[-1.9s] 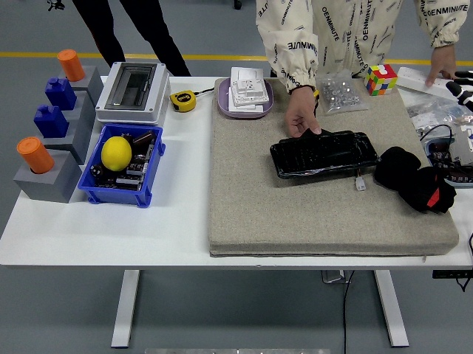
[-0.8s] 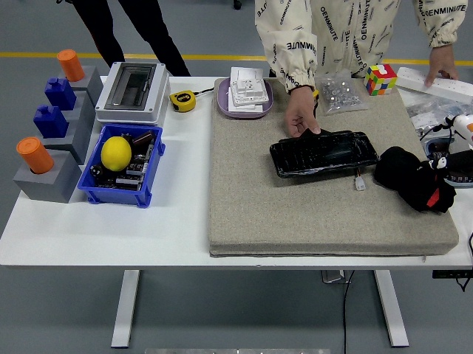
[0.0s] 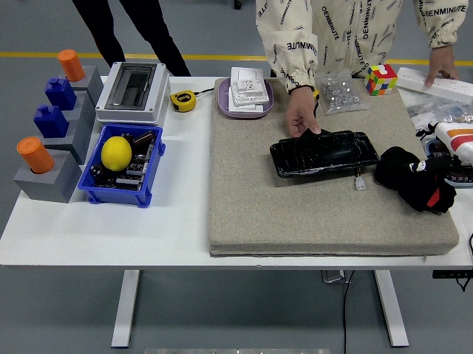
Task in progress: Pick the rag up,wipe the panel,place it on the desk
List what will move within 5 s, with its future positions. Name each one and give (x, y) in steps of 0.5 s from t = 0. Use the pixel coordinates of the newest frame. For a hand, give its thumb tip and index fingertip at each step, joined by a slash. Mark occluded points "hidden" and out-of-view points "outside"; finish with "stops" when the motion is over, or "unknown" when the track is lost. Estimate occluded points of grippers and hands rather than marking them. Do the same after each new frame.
robot hand: (406, 168)/(416, 136) (401, 171)/(411, 141) (396, 177)/(408, 148) (397, 178)/(408, 149) (395, 178)/(406, 151) (392, 179)/(403, 152) (391, 181)/(403, 154) (390, 181)/(402, 156) (391, 181)/(405, 157) (396, 183)/(410, 159) (403, 181)/(416, 156)

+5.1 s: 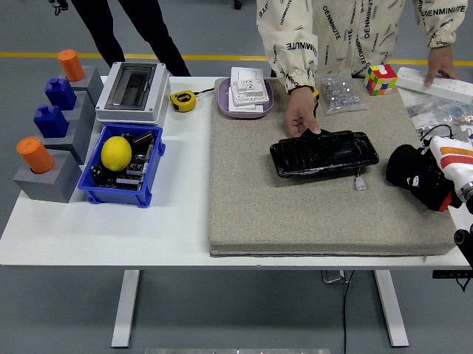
black rag with red tag: (423, 176) (430, 170) (420, 153) (396, 153) (366, 152) (331, 150) (301, 152) (287, 153) (308, 149) (354, 146) (395, 148)
robot hand: (405, 181)/(418, 155) (413, 175)/(425, 148) (404, 159)/(412, 132) (380, 160)/(383, 132) (352, 162)/(350, 133) (320, 161)/(316, 131) (288, 164)/(281, 133) (273, 165)/(265, 134) (295, 160)/(288, 129) (342, 155)/(338, 125) (383, 156)/(380, 126)

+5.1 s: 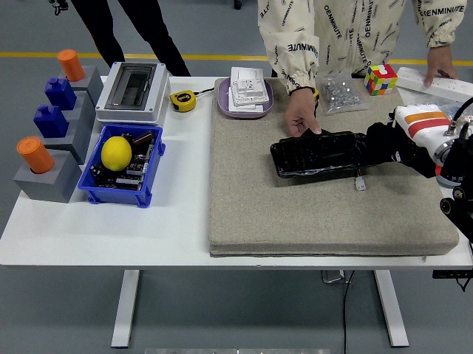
black rag with red tag: (403, 149) (394, 148) (367, 145) (338, 146) (312, 151) (287, 155) (279, 157) (295, 156) (329, 150) (375, 148) (399, 150)
robot hand: (390, 157)/(388, 127) (381, 156)/(378, 127) (355, 154)/(350, 124) (327, 155)/(320, 125) (301, 160)/(292, 129) (276, 166)/(265, 136) (268, 169)/(257, 138) (283, 167)/(274, 136) (317, 160)/(312, 129) (363, 158)/(361, 128) (385, 159)/(384, 128)

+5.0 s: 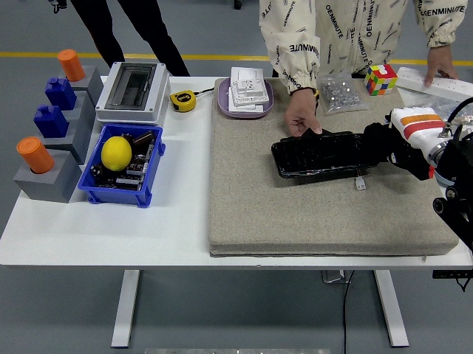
black rag with red tag: (399, 150) (382, 148) (356, 149) (325, 152) (292, 156) (284, 159) (313, 156) (371, 153) (415, 160) (429, 163) (432, 161)
robot hand: (385, 159)/(384, 128) (370, 158)/(368, 127) (344, 158)/(340, 127) (313, 162)/(305, 131) (280, 168)/(269, 137) (273, 171)/(262, 140) (302, 167)/(295, 136) (358, 163)/(355, 133) (401, 170)/(400, 140) (415, 173)/(415, 142) (418, 170)/(423, 141)

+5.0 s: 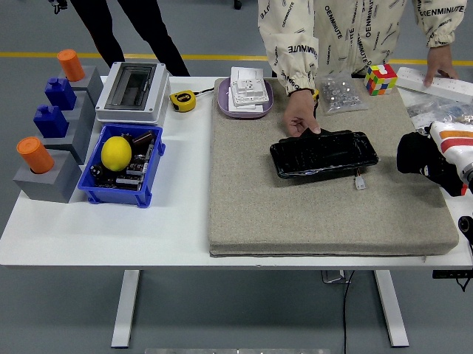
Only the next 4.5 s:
black rag with red tag: (432, 161) (433, 163) (431, 166) (425, 168) (417, 168) (413, 169) stops
robot hand: (418, 170)/(423, 141) (418, 170)/(428, 142) (415, 171)/(430, 144) (409, 172)/(427, 146) (397, 169)/(419, 144) (394, 166)/(414, 142) (396, 163)/(412, 137) (395, 159)/(413, 129) (394, 151)/(414, 117) (392, 142)/(413, 103)
human hand on the right: (426, 86)/(447, 79) (426, 86)/(447, 79) (426, 86)/(447, 79) (426, 86)/(447, 79) (426, 86)/(447, 79) (427, 85)/(448, 79) (416, 88)/(431, 93) (396, 95)/(404, 116) (387, 136)/(396, 142) (387, 139)/(397, 145)

